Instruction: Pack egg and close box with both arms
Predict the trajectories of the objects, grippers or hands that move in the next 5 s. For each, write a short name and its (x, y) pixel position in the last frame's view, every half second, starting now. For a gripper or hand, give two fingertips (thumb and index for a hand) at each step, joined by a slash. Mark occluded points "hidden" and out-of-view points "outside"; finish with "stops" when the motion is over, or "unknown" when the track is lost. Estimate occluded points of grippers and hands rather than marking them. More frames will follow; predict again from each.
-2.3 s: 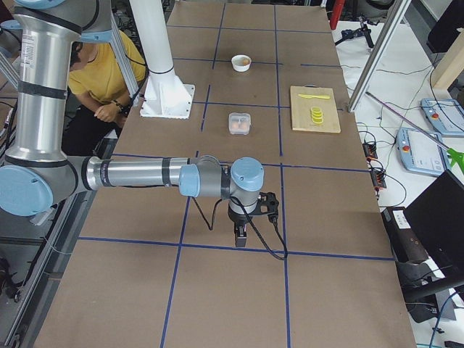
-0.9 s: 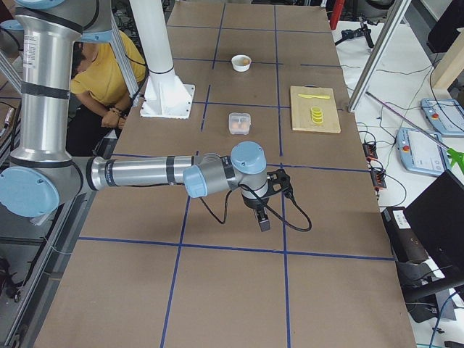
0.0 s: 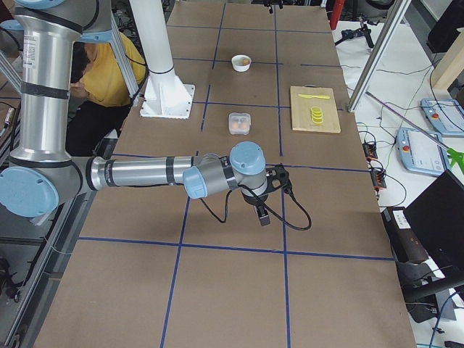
robot's left gripper: (280, 11)/(271, 15) (267, 33)/(259, 37) (256, 47)/(248, 51) (250, 56)/(242, 60) (248, 59)/(241, 62) (247, 60)/(240, 63) (246, 62)/(240, 65) stops
robot's right gripper: (255, 198)/(264, 221) (253, 199)/(261, 222) (251, 200)/(259, 224) (250, 202)/(258, 225) (250, 202)/(258, 226) (250, 203)/(257, 226) (249, 203)/(257, 227) stops

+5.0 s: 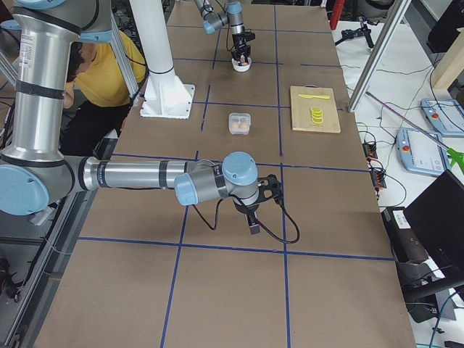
brown egg: (245, 62) (245, 58) (246, 56) (252, 63) (251, 73) (246, 86) (243, 97) (243, 106) (243, 113) stops
robot's left gripper: (246, 65)/(240, 68) (244, 61)/(238, 64) (248, 55)/(241, 57) (255, 63)/(248, 64) (257, 71)/(249, 71) (250, 83)/(241, 85) (245, 102)/(236, 104) (246, 112)/(237, 114) stops

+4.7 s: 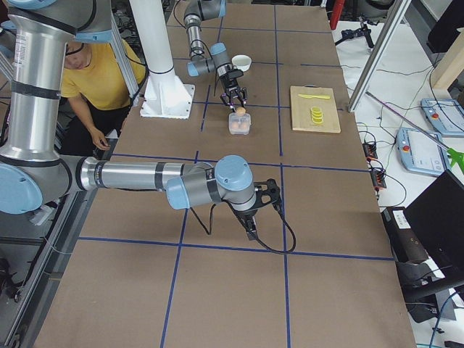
hand on the left: (107, 144)/(107, 150) (107, 143)/(108, 149) (107, 143)/(109, 149) (91, 134)/(89, 141) outside outside outside (82, 137)/(79, 142) (91, 138)/(89, 144) (100, 140)/(100, 146) (105, 142)/(106, 148)
robot's left gripper: (244, 111)/(235, 114) (243, 111)/(234, 114) (244, 109)/(231, 113) (246, 105)/(231, 110) (257, 92)/(243, 98) (273, 60)/(261, 67) (285, 31)/(278, 40) (285, 10)/(280, 19) outside/(270, 1) outside outside
robot's right gripper: (248, 209)/(253, 234) (248, 209)/(253, 234) (247, 209)/(253, 234) (247, 210)/(253, 235) (246, 211)/(252, 236) (246, 212)/(252, 237) (246, 213)/(252, 238) (246, 213)/(252, 238) (247, 210)/(253, 235) (249, 191)/(253, 215) (248, 170)/(248, 180)

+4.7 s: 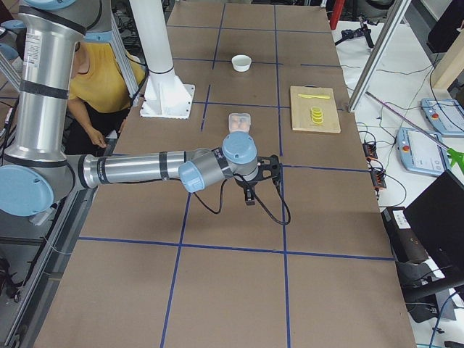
hand on the right: (122, 126)/(120, 132) outside outside outside (79, 73)/(74, 78) (79, 75)/(74, 80) (82, 85)/(79, 90) (85, 94)/(84, 100) (87, 101)/(88, 107) outside outside
robot's right gripper: (250, 180)/(251, 201) (245, 164)/(245, 167) (248, 138)/(248, 138) (242, 118)/(242, 118) (243, 114)/(243, 114) (251, 134)/(251, 134) (251, 175)/(251, 175) (248, 198)/(251, 212) (231, 222)/(234, 248) (222, 230)/(224, 257) (218, 238)/(219, 265)

